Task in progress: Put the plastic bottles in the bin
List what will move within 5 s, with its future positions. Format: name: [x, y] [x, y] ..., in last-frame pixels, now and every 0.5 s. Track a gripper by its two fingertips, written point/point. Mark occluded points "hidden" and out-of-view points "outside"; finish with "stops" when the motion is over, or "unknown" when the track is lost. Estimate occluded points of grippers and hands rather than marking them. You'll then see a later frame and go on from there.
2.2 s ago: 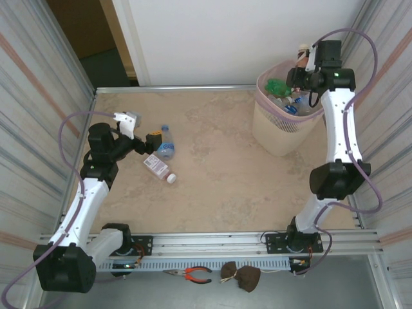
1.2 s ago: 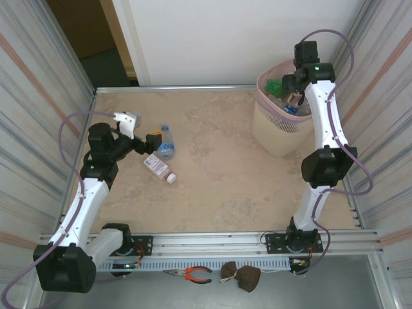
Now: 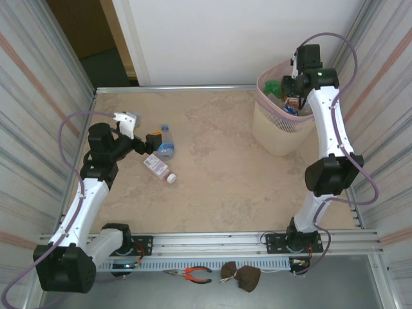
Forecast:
clear water bottle with blue cap: [165, 143] [165, 143] [165, 143] [165, 143] [166, 143] [167, 142] [174, 138] [186, 124] [219, 94] [271, 76] [304, 82]
robot's left gripper: [142, 122]/[161, 132] [140, 120]/[160, 129] [134, 121]/[155, 127] [115, 119]/[140, 123] [116, 121]/[141, 125] [116, 121]/[141, 126] [116, 121]/[141, 126] [117, 121]/[142, 126] [117, 120]/[142, 125] stops
robot's right gripper: [286, 89]/[297, 89] [241, 89]/[252, 87] [187, 116]/[200, 114] [164, 133]/[178, 131] [155, 137]/[174, 135] [160, 144]/[178, 141] [171, 148]/[186, 143] [178, 134]/[193, 130] [207, 102]/[224, 99] [268, 79]/[287, 81] [301, 87]/[319, 91]

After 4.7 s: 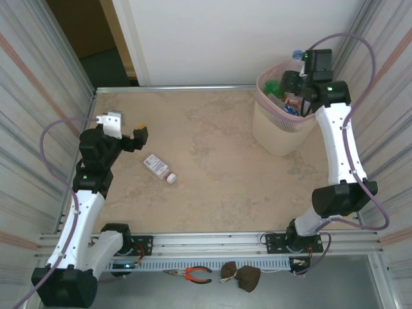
clear water bottle with blue cap: [296, 73] [309, 88] [308, 89] [307, 89] [308, 89] hidden hidden hidden hidden hidden hidden
robot's left gripper: [119, 121]/[143, 126] [122, 121]/[146, 126] [120, 121]/[145, 126] [120, 121]/[144, 126] [120, 121]/[144, 126] [124, 123]/[146, 126] [123, 135]/[143, 131] [135, 160]/[153, 148] [149, 172]/[164, 159] [152, 173]/[164, 162] [153, 174]/[167, 163]
robot's right gripper: [288, 81]/[307, 84] [300, 90]/[318, 94] [299, 86]/[322, 89] [297, 80]/[312, 80] [308, 87]/[316, 87] [296, 82]/[309, 81] [285, 79]/[299, 78] [281, 82]/[294, 81] [281, 82]/[295, 81] stops

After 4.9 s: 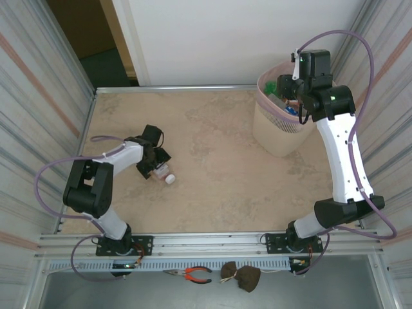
clear square bottle with white cap: [159, 169] [160, 169] [162, 166] [172, 144] [195, 125] [204, 122] [206, 123] [228, 106] [268, 84] [294, 78] [291, 83]
robot's left gripper: [152, 173]/[166, 162] [155, 175]/[168, 166] [157, 175]/[169, 167] [167, 148]/[180, 144] [194, 127]/[203, 131] [204, 123]/[212, 131] [206, 124]/[214, 131] [204, 121]/[214, 131] [202, 120]/[212, 131] stops
robot's right gripper: [284, 83]/[297, 83] [284, 84]/[297, 84] [280, 84]/[293, 84] [261, 97]/[275, 97] [221, 108]/[238, 106] [204, 114]/[221, 111] [201, 115]/[212, 114] [216, 105]/[225, 105] [272, 72]/[281, 75] [298, 67]/[308, 69] [288, 75]/[302, 77]

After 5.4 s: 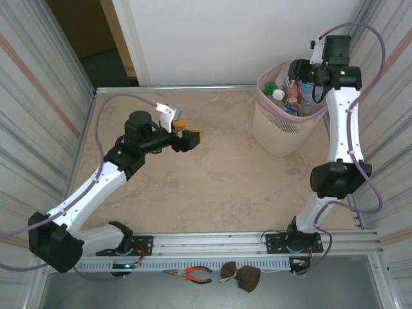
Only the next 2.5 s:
robot's left gripper: [189, 123]/[202, 133] [163, 127]/[183, 132] [131, 145]/[154, 145] [122, 154]/[145, 154] [126, 147]/[147, 149] [130, 143]/[151, 145]
robot's right gripper: [293, 70]/[308, 73] [297, 85]/[315, 89] [288, 134]/[312, 139] [276, 155]/[297, 158] [274, 145]/[294, 147] [273, 144]/[294, 146]

